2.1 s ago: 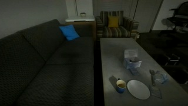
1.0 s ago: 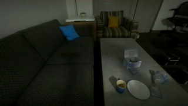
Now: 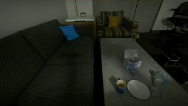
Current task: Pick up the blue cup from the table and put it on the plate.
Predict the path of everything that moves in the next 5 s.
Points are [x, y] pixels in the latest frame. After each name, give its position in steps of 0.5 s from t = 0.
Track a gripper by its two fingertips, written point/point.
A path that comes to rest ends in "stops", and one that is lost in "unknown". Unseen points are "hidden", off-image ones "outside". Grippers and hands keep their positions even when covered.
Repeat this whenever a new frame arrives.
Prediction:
gripper: outside outside outside outside [168, 2]/[152, 1] [159, 3]/[144, 5] [148, 11]/[134, 13] [146, 14]/[132, 16] [135, 33]/[122, 34] [128, 45]/[117, 47] [127, 44]/[116, 46]

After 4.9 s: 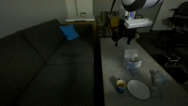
gripper: [127, 44]/[116, 46] [126, 49]/[116, 51] [123, 54]/[114, 57] [123, 59]/[114, 62] [123, 60]/[113, 63] [121, 64]/[111, 68] [121, 69]/[111, 72] [121, 69]/[110, 72] [122, 72]/[111, 74] [125, 77]/[113, 77] [124, 79]/[113, 80]

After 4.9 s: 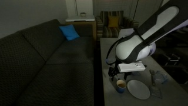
blue cup: [121, 86] [121, 86] [121, 86] [121, 86] [121, 86] [122, 86] [123, 87] [125, 84] [126, 81] [130, 80] [133, 82]
gripper: [124, 79]/[113, 80] [122, 77]/[111, 79] [125, 77]/[114, 78] [126, 79]/[115, 80] [126, 81]/[116, 82] [123, 82]/[119, 82] [121, 83]/[120, 83] [120, 80]/[118, 80] [122, 77]/[120, 77] [128, 76]/[126, 77] [130, 78]/[129, 78]

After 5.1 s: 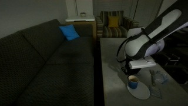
blue cup: [133, 82] [135, 84] [135, 82] [135, 85] [138, 90] [139, 91] [139, 90] [139, 89] [141, 89] stops
gripper: [131, 78]/[129, 79] [133, 80]/[132, 80] [133, 79]/[132, 79] [133, 80]/[132, 80] [136, 85]/[134, 85] [137, 86]/[135, 86] [137, 85]/[135, 85] [137, 84]/[135, 84] [138, 84]/[137, 84] [140, 84]/[138, 83] [145, 85]/[136, 85]

